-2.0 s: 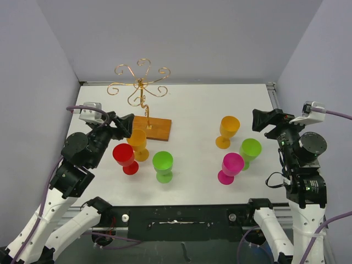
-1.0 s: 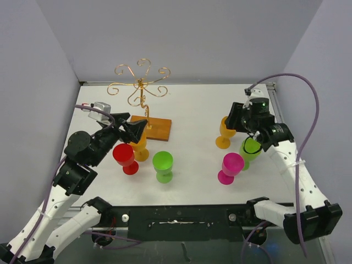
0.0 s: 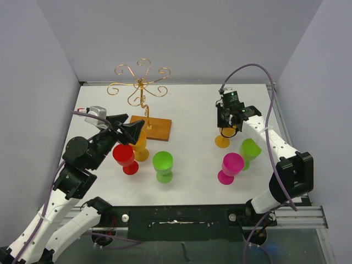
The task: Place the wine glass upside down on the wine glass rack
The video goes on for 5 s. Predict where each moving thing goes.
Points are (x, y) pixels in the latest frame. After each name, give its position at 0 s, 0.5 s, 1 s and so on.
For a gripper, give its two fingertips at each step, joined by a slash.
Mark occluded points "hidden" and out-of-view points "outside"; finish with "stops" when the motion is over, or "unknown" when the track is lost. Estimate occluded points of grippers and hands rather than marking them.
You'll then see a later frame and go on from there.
orange wine glass: (227, 130) (219, 115) (207, 86) (192, 82) (173, 89) (169, 88) (167, 87) (167, 87) (163, 84) (154, 85) (152, 91)
robot's left gripper: (129, 114)/(144, 119) (128, 114)/(144, 120) (140, 100)/(152, 104) (152, 94)/(159, 96) (154, 85)/(156, 81) (151, 79)/(152, 77) (151, 74)/(151, 72) (150, 69)/(150, 69) (150, 65)/(151, 65) (143, 66)/(144, 67) (154, 79)/(155, 80)
robot's right gripper: (219, 124)/(221, 124) (212, 112)/(214, 112) (208, 84)/(211, 84) (198, 92)/(199, 90) (180, 102)/(182, 100) (176, 103)/(177, 101) (172, 105)/(173, 103) (170, 108)/(173, 104) (185, 108)/(199, 101) (196, 105)/(212, 100) (180, 77)/(194, 73)

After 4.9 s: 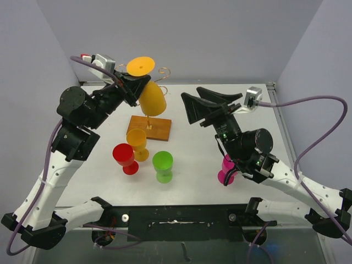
orange wine glass: (149, 89) (161, 98) (161, 101) (167, 102) (180, 97) (185, 88) (176, 87) (164, 87) (161, 96) (165, 97) (171, 98)
robot's left gripper: (148, 74)/(149, 75) (163, 87)/(164, 89) (165, 91)/(166, 92) (162, 92)/(166, 96) (134, 90)/(147, 96) (100, 110)/(114, 108) (94, 109)/(108, 107) stops
robot's right gripper: (183, 92)/(198, 87) (173, 72)/(185, 73) (163, 79)/(167, 81) (164, 86)/(165, 87) (178, 83)/(179, 85) (186, 70)/(187, 71) (174, 69)/(175, 70) (159, 74)/(160, 75) (154, 85)/(155, 86) (157, 86)/(158, 86) (162, 86)/(163, 87)

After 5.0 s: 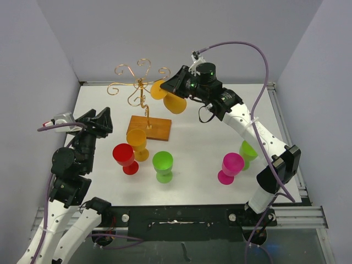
orange wine glass: (171, 98) (172, 97) (169, 99) (164, 101) stops
green wine glass: (249, 152) (249, 152) (249, 152) (249, 152) (249, 152) (249, 152) (249, 152) (247, 150) (235, 112) (216, 92) (194, 91)
robot's left gripper: (95, 109)/(108, 107) (95, 109)/(108, 107) (96, 109)/(109, 107) (101, 107)/(115, 106) (114, 107)/(129, 111) (121, 110)/(135, 117) (121, 110)/(134, 117) (122, 110)/(135, 116) (125, 97)/(137, 103) (143, 90)/(149, 91) (178, 102)/(182, 99)
robot's right gripper: (161, 86)/(163, 87) (164, 82)/(166, 83) (164, 81)/(168, 83) (175, 76)/(187, 80) (220, 114)/(234, 117) (238, 144)/(247, 147) (237, 146)/(243, 148) (239, 143)/(241, 144) (235, 105)/(237, 106) (229, 86)/(230, 86) (205, 100)/(206, 99)

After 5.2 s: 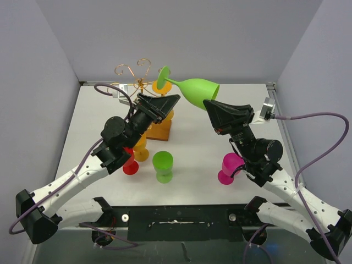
green wine glass: (192, 90) (188, 91) (186, 94) (187, 95) (187, 94) (183, 95) (173, 103) (179, 115) (179, 113) (182, 108) (187, 105)
robot's left gripper: (174, 99)/(178, 95) (169, 93)/(171, 88) (171, 88)/(172, 84) (174, 85)/(175, 83) (174, 79)/(174, 79) (168, 78)/(168, 78) (167, 89)/(168, 90) (182, 106)/(183, 108) (182, 109)/(183, 111) (173, 109)/(182, 122) (175, 106)/(182, 112)
robot's right gripper: (205, 99)/(206, 98) (201, 100)/(202, 99) (199, 104)/(200, 103) (200, 107)/(201, 106) (199, 110)/(200, 107) (202, 110)/(210, 103) (208, 99)/(217, 97) (185, 101)/(190, 101) (185, 103)/(186, 104) (189, 100)/(190, 100) (194, 100)/(195, 100)

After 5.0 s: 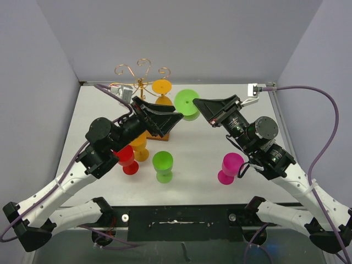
green wine glass: (188, 105) (186, 106) (177, 85) (140, 56) (101, 73) (106, 82) (115, 84) (121, 80) (125, 77) (122, 79) (121, 80)
robot's left gripper: (174, 107)/(182, 113) (177, 101)/(177, 101) (172, 86)/(172, 86) (129, 51)/(129, 51) (94, 64)/(95, 63) (101, 71)/(101, 70) (111, 75)/(111, 74) (115, 70)/(115, 70) (117, 60)/(117, 60) (113, 61)/(113, 61) (114, 64)/(115, 63)
robot's right gripper: (194, 99)/(195, 100) (192, 102)/(193, 102) (198, 101)/(204, 101) (204, 105)/(213, 104) (204, 105)/(216, 106) (206, 106)/(218, 107) (206, 106)/(218, 108) (205, 107)/(217, 109) (199, 108)/(212, 109) stops

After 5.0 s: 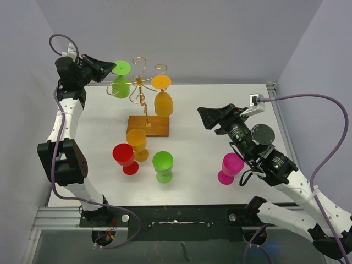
green wine glass: (163, 166) (163, 166) (163, 166) (163, 166) (163, 166) (163, 166) (164, 162) (168, 142) (166, 107) (157, 91) (143, 95)
robot's left gripper: (114, 64)/(114, 63) (106, 62)/(107, 61) (106, 72)/(106, 70) (95, 82)/(102, 74) (99, 101)/(114, 101) (118, 124)/(131, 126) (118, 125)/(131, 128) (127, 119)/(139, 121) (127, 98)/(134, 99) (133, 80)/(134, 80) (128, 83)/(125, 82)
robot's right gripper: (199, 108)/(211, 109) (199, 108)/(211, 109) (200, 108)/(212, 110) (199, 113)/(213, 115) (185, 138)/(199, 134) (166, 160)/(175, 156) (171, 155)/(173, 154) (183, 134)/(185, 133) (185, 105)/(187, 104) (180, 88)/(182, 86) (167, 94)/(170, 92)

